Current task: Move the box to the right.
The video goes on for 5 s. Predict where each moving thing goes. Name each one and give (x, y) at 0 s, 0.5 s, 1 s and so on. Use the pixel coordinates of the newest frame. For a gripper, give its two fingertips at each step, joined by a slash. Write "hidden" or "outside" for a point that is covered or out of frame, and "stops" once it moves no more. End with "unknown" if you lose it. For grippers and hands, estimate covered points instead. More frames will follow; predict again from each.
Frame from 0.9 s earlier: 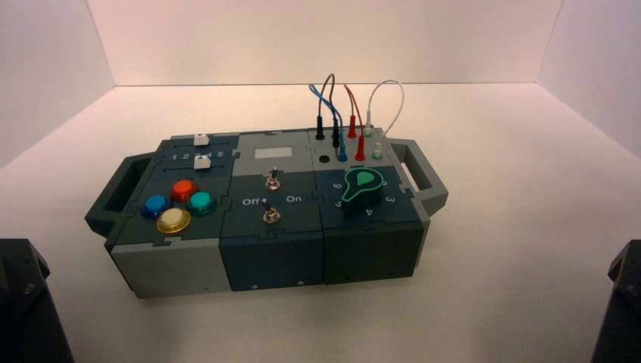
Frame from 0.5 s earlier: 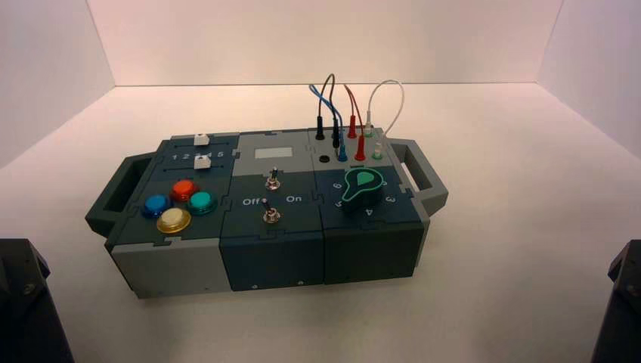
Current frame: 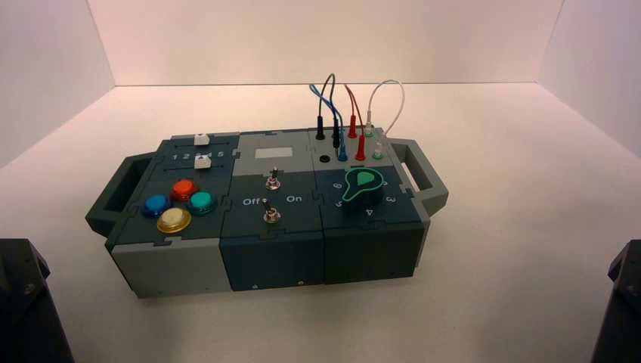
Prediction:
control box with buttons and wires: (268, 208) (268, 208) (268, 208) (268, 208) (268, 208) (269, 208) (276, 208) (294, 208) (331, 209) (367, 210) (404, 212)
robot's left gripper: outside (40, 7)/(40, 7) (79, 105)/(79, 105) (86, 144)/(86, 144) (87, 171)/(87, 171) (91, 188)/(91, 188) (105, 188)/(105, 188) (122, 188)/(122, 188) (165, 180)/(165, 180) (193, 185)/(194, 186) (230, 186)/(230, 187)

